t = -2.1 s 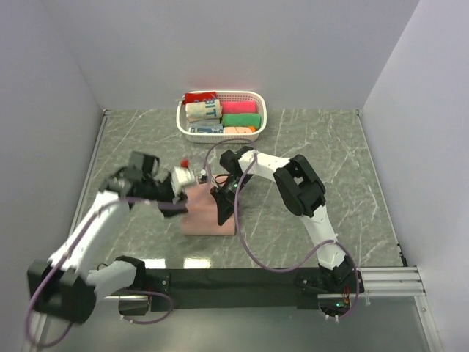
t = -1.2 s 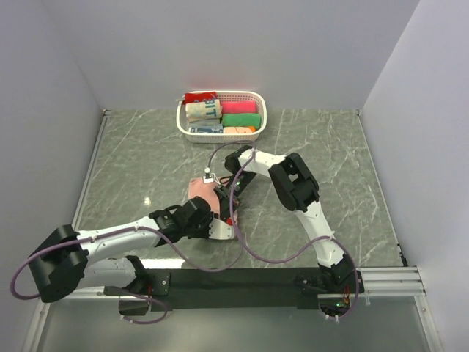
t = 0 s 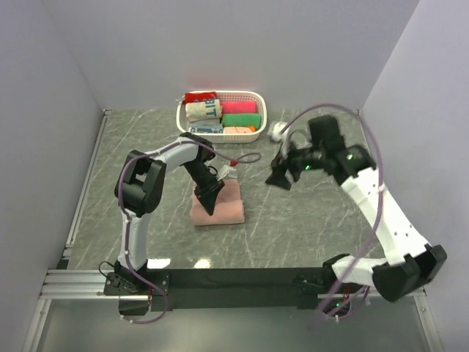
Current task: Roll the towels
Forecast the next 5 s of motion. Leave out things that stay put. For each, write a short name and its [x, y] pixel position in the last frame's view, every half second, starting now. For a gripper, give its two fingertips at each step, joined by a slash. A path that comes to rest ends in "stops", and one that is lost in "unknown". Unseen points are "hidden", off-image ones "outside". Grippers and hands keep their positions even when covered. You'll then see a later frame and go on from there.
salmon pink towel: [218, 204] [218, 204] [216, 204] [210, 216] [208, 220] [208, 222] [208, 222] [209, 217] [209, 212] stops
robot's left gripper: [212, 214]/[213, 215] [213, 213]/[213, 214] [208, 207]/[211, 210] [175, 172]/[180, 178] [185, 214]/[187, 234] [203, 218]/[201, 240] [205, 224]/[204, 229] [203, 213]/[203, 216] [204, 209]/[205, 210] stops
robot's right gripper: [266, 181]/[272, 164] [231, 220]/[231, 198] [224, 214]/[224, 212] [218, 226]/[218, 224] [216, 227]/[218, 227] [216, 228]/[218, 229] [222, 218]/[228, 217] [269, 167]/[276, 162] [232, 211]/[237, 188] [214, 223]/[213, 200] [210, 215]/[209, 202]

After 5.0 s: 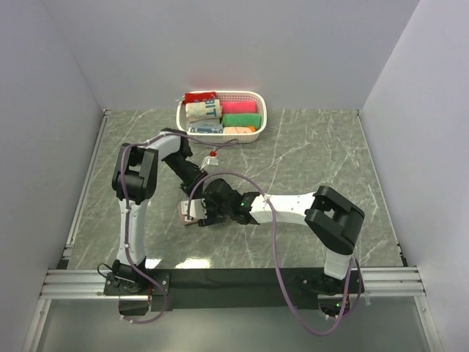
salmon pink towel: [206, 210] [202, 206] [218, 193] [251, 155] [266, 108] [232, 116] [213, 131] [241, 90] [245, 81] [245, 97] [245, 108]
robot's left gripper: [201, 206]/[202, 207] [183, 190]/[187, 193] [166, 164]/[174, 172] [169, 158]/[178, 165] [172, 157]/[180, 164] [167, 152]/[180, 160] [167, 150]/[181, 158] [166, 150]/[181, 157] [165, 151]/[181, 159] stops
robot's right gripper: [209, 215]/[208, 201] [206, 210]/[205, 198] [222, 197]/[222, 186] [253, 156]/[256, 145] [274, 97]/[279, 87] [235, 116]/[238, 106] [214, 130]/[216, 120] [245, 91]/[250, 82] [247, 86]/[252, 77] [247, 112]/[250, 104] [248, 115]/[250, 106]

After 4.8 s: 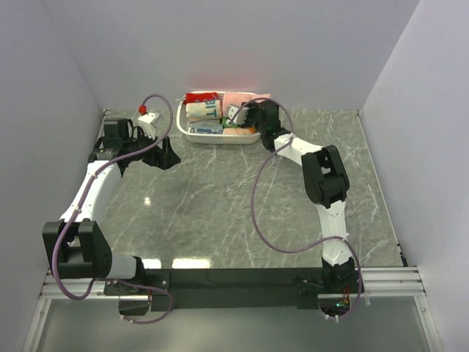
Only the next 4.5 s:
salmon pink towel: [245, 105] [243, 112] [242, 117] [241, 119] stops
robot's left gripper: [164, 152]/[180, 160] [164, 154]/[180, 161] [165, 155]/[180, 162] [165, 156]/[181, 163] [164, 156]/[181, 164] [164, 157]/[181, 164] [164, 154]/[181, 162] [161, 151]/[179, 158] [155, 142]/[175, 146] [148, 163]/[170, 165]
robot's right gripper: [248, 111]/[251, 102] [246, 121]/[248, 111] [245, 124]/[246, 115] [244, 125]/[245, 115] [242, 126]/[244, 117] [242, 127]/[244, 118] [241, 133]/[244, 117] [242, 137]/[247, 117] [248, 124]/[258, 101] [291, 160]/[311, 151]

